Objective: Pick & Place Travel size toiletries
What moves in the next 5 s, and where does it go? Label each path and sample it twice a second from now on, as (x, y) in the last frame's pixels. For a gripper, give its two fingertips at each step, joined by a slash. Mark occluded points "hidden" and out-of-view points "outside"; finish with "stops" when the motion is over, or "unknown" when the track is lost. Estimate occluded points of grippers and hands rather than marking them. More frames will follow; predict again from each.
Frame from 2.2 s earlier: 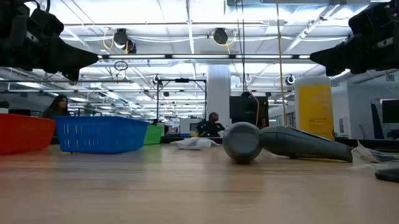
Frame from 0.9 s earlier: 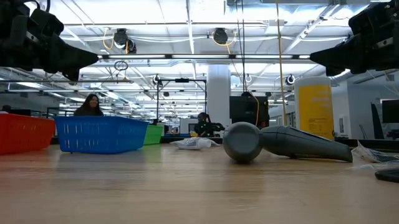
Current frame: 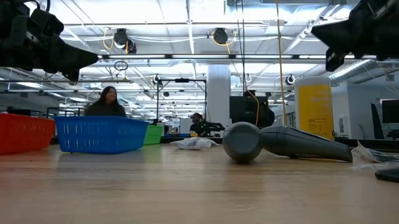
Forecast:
gray squeeze tube: (304, 143) (304, 143) (304, 143) (304, 143) (304, 143) (305, 142) (277, 119) (232, 86) (229, 85) (226, 84) (214, 85)
robot's left gripper: (99, 59)/(98, 58) (99, 59)/(98, 58) (98, 59)/(97, 58) (99, 59)/(97, 58) (99, 59)/(98, 58) (101, 46)/(100, 45) (106, 31)/(105, 30) (151, 57)/(150, 48) (209, 58)/(214, 60) (223, 74)/(227, 76) (223, 75)/(226, 76)
robot's right gripper: (312, 39)/(312, 39) (289, 44)/(289, 44) (267, 59)/(263, 66) (290, 118)/(285, 119) (287, 145)/(283, 141) (310, 148)/(303, 145) (260, 114)/(258, 116) (221, 90)/(223, 88) (221, 90)/(222, 89) (221, 89)/(222, 88) (226, 96)/(224, 93)

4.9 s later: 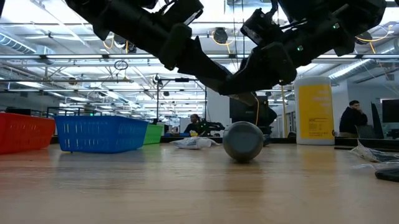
gray squeeze tube: (226, 86) (168, 80) (97, 95) (97, 120) (98, 141) stops
small white plastic packet: (188, 143) (188, 143) (188, 143) (188, 143) (188, 143) (188, 143) (184, 143) (179, 143) (179, 143) (182, 139) (186, 130)
robot's left gripper: (223, 75)/(226, 76) (170, 74)/(170, 78) (96, 87)/(101, 90) (104, 116)/(114, 118) (112, 104)/(122, 102) (162, 65)/(174, 62) (157, 80)/(169, 79) (161, 84)/(170, 82) (158, 85)/(166, 84) (155, 87)/(164, 87) (162, 84)/(167, 87)
robot's right gripper: (224, 93)/(223, 91) (233, 98)/(235, 94) (232, 97)/(235, 93) (231, 95)/(233, 92) (231, 96)/(233, 93) (224, 110)/(227, 109) (194, 137)/(203, 137) (202, 143)/(204, 142) (186, 137)/(195, 137) (196, 144)/(197, 143) (209, 128)/(210, 128)

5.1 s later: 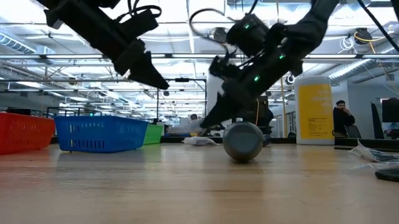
small white plastic packet: (187, 128) (188, 118) (188, 111) (188, 114) (187, 110) (183, 107) (162, 92) (141, 102) hidden hidden hidden
robot's left gripper: (168, 84)/(171, 89) (186, 97)/(189, 113) (189, 105)/(190, 112) (187, 110)/(187, 116) (191, 108)/(191, 124) (185, 116)/(185, 117) (172, 97)/(172, 98) (141, 107)/(142, 107) (143, 132)/(147, 131) (145, 116)/(151, 113) (139, 128)/(139, 128)
robot's right gripper: (209, 122)/(209, 122) (206, 109)/(206, 110) (207, 111)/(207, 112) (208, 113)/(209, 114) (205, 109)/(206, 110) (206, 109)/(206, 111) (221, 105)/(222, 110) (219, 90)/(222, 96) stops

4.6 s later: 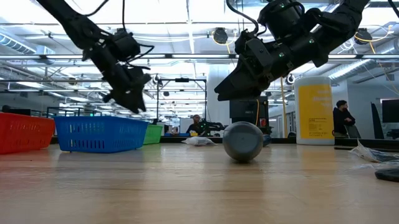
dark blue toiletry container: (259, 141) (259, 141) (259, 141) (259, 141) (259, 141) (257, 135) (254, 129) (248, 117) (239, 101) (220, 83) (162, 58)
robot's left gripper: (140, 114)/(145, 112) (142, 127)/(143, 127) (146, 111)/(146, 111) (175, 86)/(175, 85) (193, 77)/(194, 77) (200, 88)/(201, 87) (200, 89)/(199, 86) (206, 55)/(198, 72) (219, 69)/(217, 86) (223, 73)/(222, 75) (182, 50)/(182, 50)
robot's right gripper: (219, 90)/(221, 96) (218, 88)/(221, 94) (219, 89)/(221, 95) (248, 126)/(251, 122) (255, 132)/(250, 127) (267, 143)/(260, 141) (261, 143)/(259, 144) (225, 93)/(222, 97) (223, 81)/(219, 86) (230, 77)/(223, 86) (235, 47)/(217, 69)

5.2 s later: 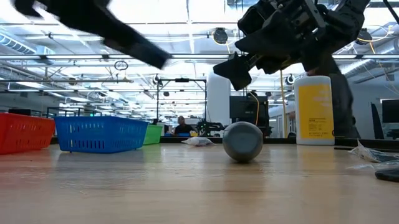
dark blue toiletry container: (139, 49) (6, 84) (3, 109) hidden hidden hidden hidden hidden hidden hidden hidden
robot's left gripper: (132, 38)/(131, 38) outside outside outside (8, 72)/(15, 70) (95, 21)/(94, 4) (137, 51)/(141, 36) (171, 62)/(175, 49) (184, 82)/(190, 69) (186, 91)/(193, 79) (186, 93)/(192, 82)
robot's right gripper: (235, 47)/(217, 69) (235, 47)/(217, 68) (235, 47)/(217, 69) (236, 46)/(218, 68) (236, 46)/(217, 68) (237, 71)/(225, 86) (270, 72)/(265, 82) (290, 93)/(286, 103) (288, 100)/(284, 109) (268, 120)/(263, 125) (253, 121)/(251, 123)

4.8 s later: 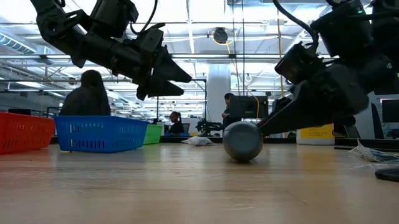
flat black comb: (357, 149) (357, 149) (357, 149) (347, 149) (333, 150) (320, 151) (319, 151) (317, 151) (306, 150) (286, 149) (286, 149)
robot's right gripper: (264, 129)/(256, 132) (252, 114)/(252, 117) (344, 113)/(330, 115) (352, 138)/(361, 135) (300, 118)/(301, 124) (314, 137)/(304, 134) (301, 153)/(296, 150) (292, 152)/(290, 150) (272, 137)/(272, 137) (264, 130)/(264, 130) (258, 102)/(258, 102)

